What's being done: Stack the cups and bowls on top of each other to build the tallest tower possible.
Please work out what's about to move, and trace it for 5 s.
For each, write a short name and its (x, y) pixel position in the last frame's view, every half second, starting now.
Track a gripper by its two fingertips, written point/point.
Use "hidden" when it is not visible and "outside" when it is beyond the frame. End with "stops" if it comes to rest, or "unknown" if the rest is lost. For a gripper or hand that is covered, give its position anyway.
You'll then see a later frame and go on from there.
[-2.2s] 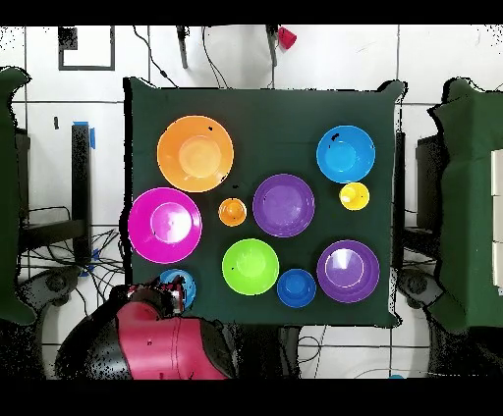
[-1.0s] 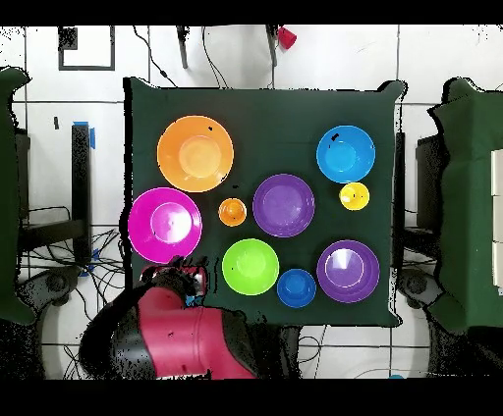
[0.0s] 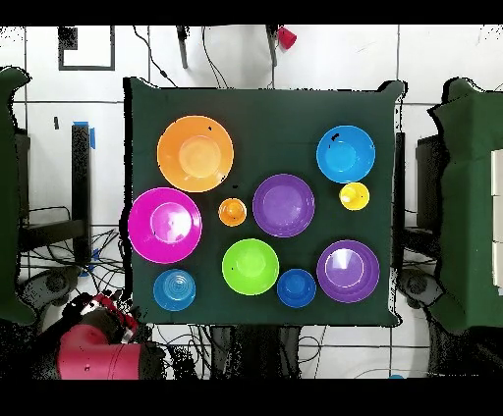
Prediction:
gripper: (125, 295)/(138, 308) (126, 292)/(139, 304) (134, 262)/(148, 272) (147, 253)/(158, 265) (160, 253)/(169, 265) (157, 260)/(166, 272) (156, 251)/(164, 264) (174, 238)/(180, 252) (171, 241)/(178, 254) (171, 246)/(178, 259) (172, 246)/(180, 259)

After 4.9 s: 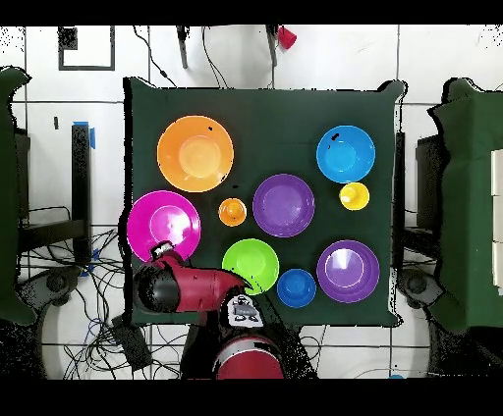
large pink bowl: (163, 228) (163, 228) (163, 228) (163, 228) (165, 231) (178, 244) (185, 255) (184, 258) (177, 253) (164, 245) (164, 245)
gripper: (172, 245)/(179, 258) (172, 248)/(180, 260) (173, 252)/(182, 264) (176, 253)/(185, 265) (185, 255)/(193, 267) (195, 257)/(202, 269) (199, 258)/(206, 269) (204, 264)/(204, 264) (199, 261)/(199, 261) (188, 263)/(188, 263) (184, 261)/(184, 261)

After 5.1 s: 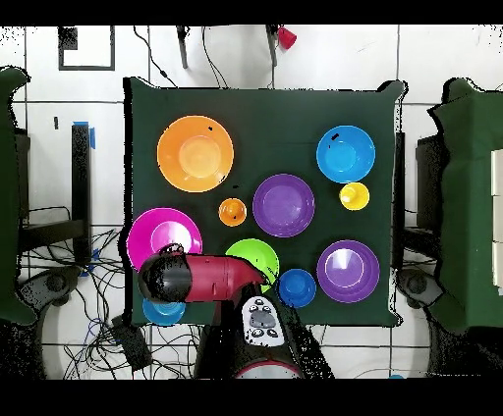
large pink bowl: (164, 245) (164, 245) (164, 245) (164, 245) (164, 245) (164, 245) (164, 245) (167, 246) (173, 248) (177, 250) (172, 244)
gripper: (184, 261)/(184, 261) (181, 255)/(188, 268) (184, 253)/(192, 267) (194, 249)/(201, 263) (202, 252)/(208, 266) (197, 254)/(204, 267) (191, 248)/(197, 262) (190, 248)/(196, 261) (188, 255)/(194, 267) (186, 256)/(193, 268) (187, 249)/(194, 262)

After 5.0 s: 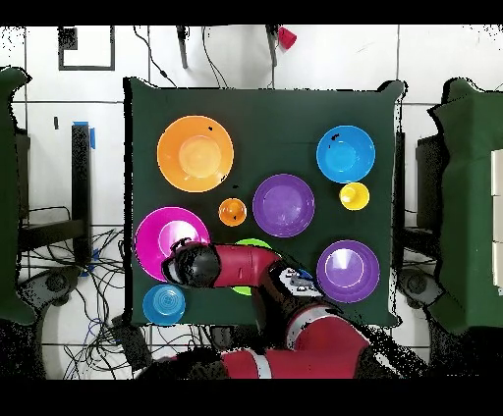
gripper: (187, 250)/(194, 263) (185, 245)/(193, 258) (185, 246)/(192, 259) (197, 238)/(204, 251) (201, 236)/(208, 249) (200, 233)/(207, 246) (200, 231)/(206, 245) (201, 232)/(207, 246) (202, 236)/(209, 249) stops

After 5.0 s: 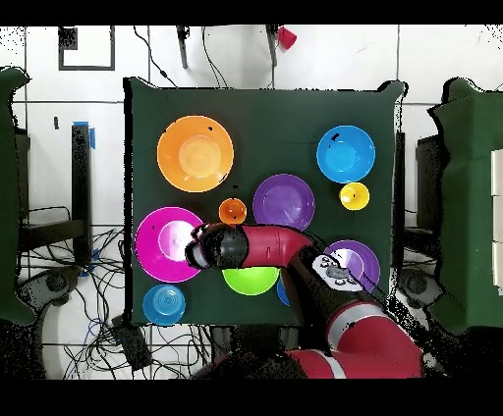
large pink bowl: (172, 244) (172, 244) (172, 244) (174, 244) (175, 245) (175, 242) (174, 236) (175, 224) (178, 220) (181, 211) (181, 206)
gripper: (205, 237)/(213, 249) (203, 243)/(211, 255) (199, 248)/(207, 259) (195, 254)/(203, 265) (195, 254)/(203, 264) (196, 254)/(203, 264) (200, 249)/(203, 253) (203, 240)/(203, 240) (205, 240)/(205, 240) (202, 235)/(202, 235) (197, 241)/(197, 241)

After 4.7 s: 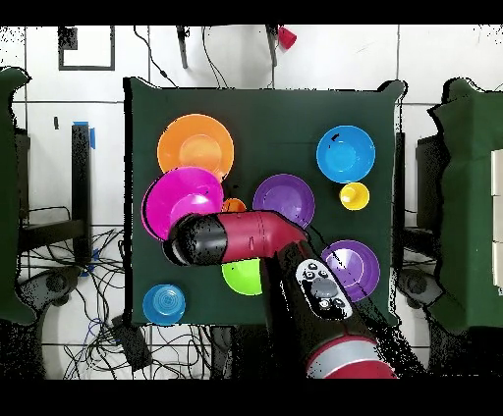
large pink bowl: (185, 205) (179, 207) (180, 197) (192, 177) (201, 165) (201, 161) (189, 154) (172, 150) (162, 150) (159, 152) (159, 154)
large orange bowl: (196, 152) (196, 152) (196, 152) (196, 152) (195, 153) (196, 159) (196, 163) (195, 164) stops
gripper: (200, 234)/(200, 234) (196, 242)/(196, 242) (195, 231)/(195, 231) (207, 209)/(207, 209) (226, 189)/(226, 189) (236, 176)/(236, 176) (217, 175)/(217, 175) (198, 176)/(198, 176) (186, 170)/(186, 170) stops

